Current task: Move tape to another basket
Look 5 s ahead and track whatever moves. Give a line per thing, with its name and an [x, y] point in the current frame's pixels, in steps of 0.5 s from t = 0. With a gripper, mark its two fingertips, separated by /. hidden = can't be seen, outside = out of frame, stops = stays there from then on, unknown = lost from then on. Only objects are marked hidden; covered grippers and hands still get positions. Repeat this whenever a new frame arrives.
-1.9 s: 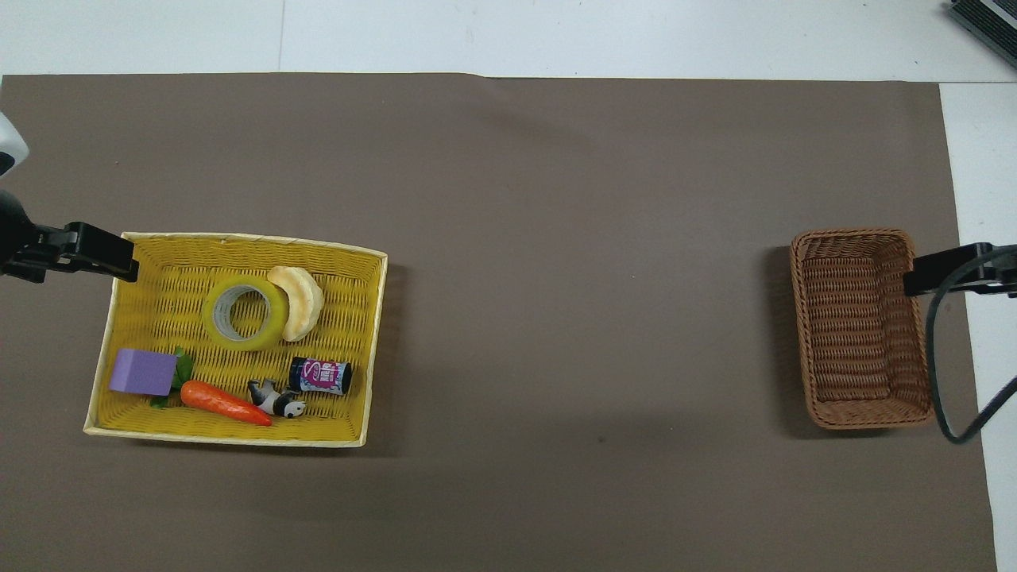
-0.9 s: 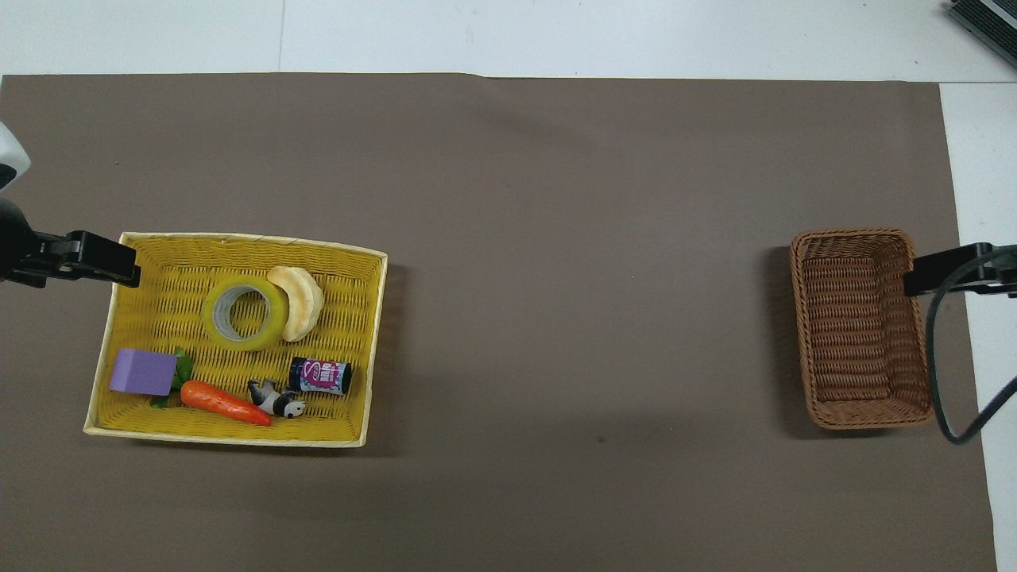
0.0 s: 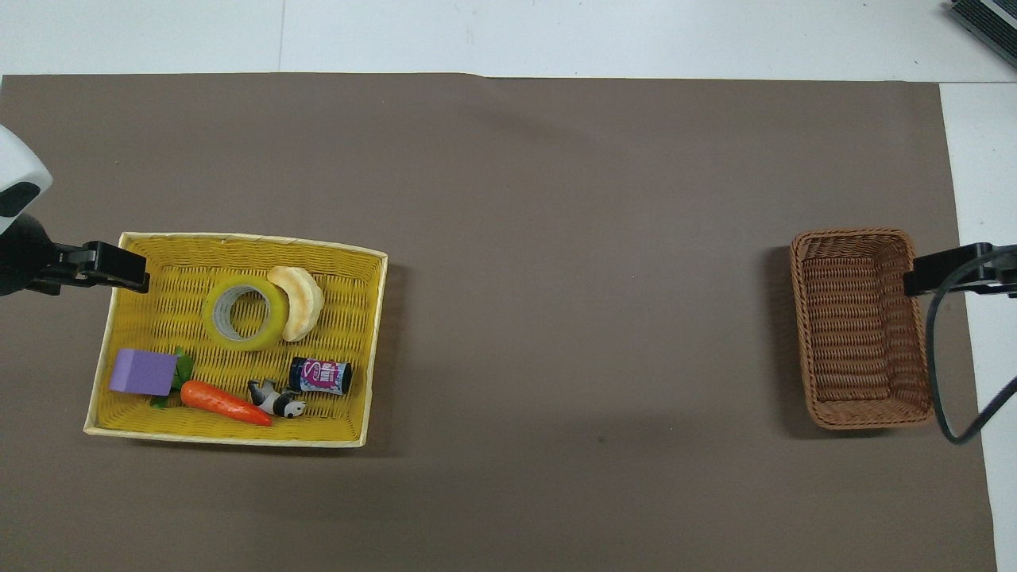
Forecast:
yellow tape roll: [246, 313] [246, 313] [246, 313] [246, 313] [246, 313] [241, 314] [219, 297] [201, 277] [266, 274] [384, 303] [490, 341]
robot's left gripper: [140, 282]/[56, 284] [150, 282]/[69, 285] [175, 287]/[103, 292] [217, 306]/[156, 311] [231, 312]/[177, 317] [215, 316]/[202, 317] [192, 301]/[178, 302] [159, 276]/[144, 279] [239, 280]/[223, 283] [359, 310]/[343, 314] [453, 344]/[437, 348]
robot's right gripper: [1009, 286]/[912, 284] [1009, 286]/[912, 284] [1009, 286]/[912, 284] [1009, 286]/[912, 284] [1009, 286]/[912, 284] [1009, 286]/[912, 284] [1009, 286]/[912, 284] [1009, 286]/[912, 284] outside/[931, 283] [970, 271]/[882, 268] [782, 262]/[716, 244]

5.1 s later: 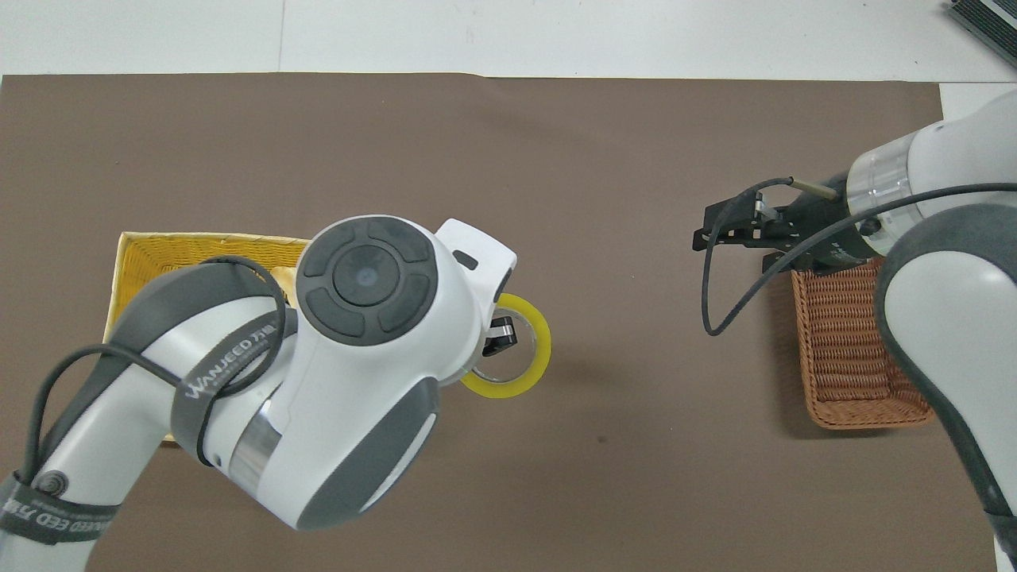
yellow tape roll: [504, 346] [584, 342] [632, 339] [661, 343] [677, 341] [690, 339] [691, 335] [700, 331] [745, 318] [851, 292] [877, 297]
robot's left gripper: [465, 351]/[448, 355] [550, 347]/[534, 350] [601, 337]/[585, 340] [619, 343]/[603, 345] [643, 345]/[626, 348] [656, 341]/[640, 344] [656, 341]/[640, 344] [691, 330]/[620, 344] [565, 278]/[492, 310] [415, 242]/[346, 271] [264, 244]/[193, 252]
robot's right gripper: [765, 264]/[700, 242] [697, 284]/[648, 243] [708, 312]/[659, 280] [731, 329]/[685, 305] [732, 341]/[687, 322] [724, 340]/[694, 328] [724, 340]/[695, 329] [729, 343]/[703, 333] [774, 331]/[746, 320] [897, 300]/[865, 291] [916, 306]/[885, 298]

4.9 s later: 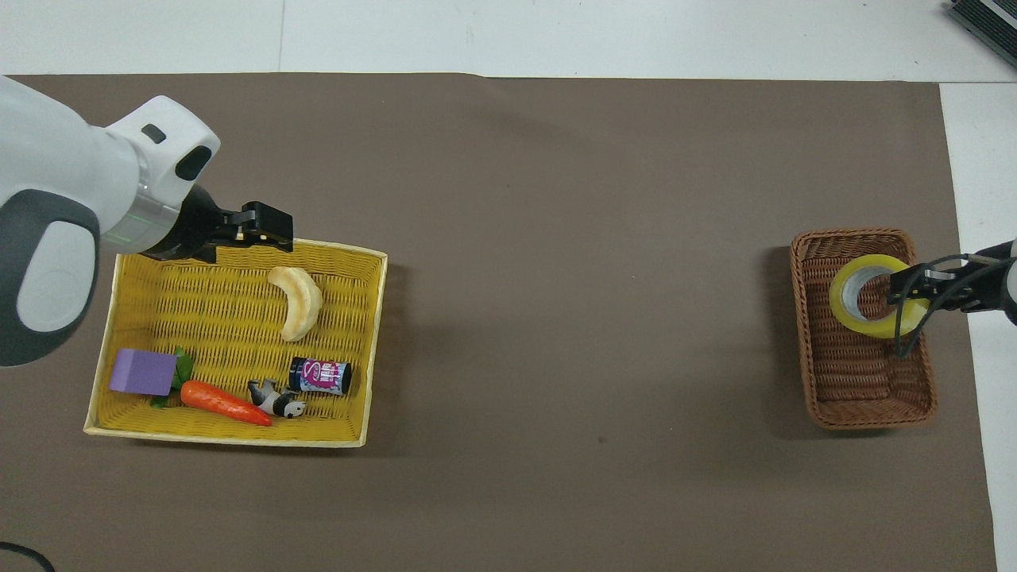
yellow tape roll: [879, 296] [866, 306] [860, 317] stops
robot's left gripper: [284, 242]/[214, 252] [186, 265]/[110, 260] [134, 269]/[45, 262] [115, 268]/[25, 263] [98, 269]/[3, 264] [104, 269]/[9, 264] [97, 289]/[1, 284] [89, 291]/outside stops
robot's right gripper: [918, 305]/[887, 297] [899, 314]/[873, 303] [886, 329]/[860, 318] [918, 316]/[871, 296] [969, 269]/[907, 258] [990, 276]/[905, 266] outside/[933, 278] [1015, 310]/[920, 296] [1015, 313]/[920, 309] [1014, 306]/[920, 312] [1011, 301]/[918, 312]

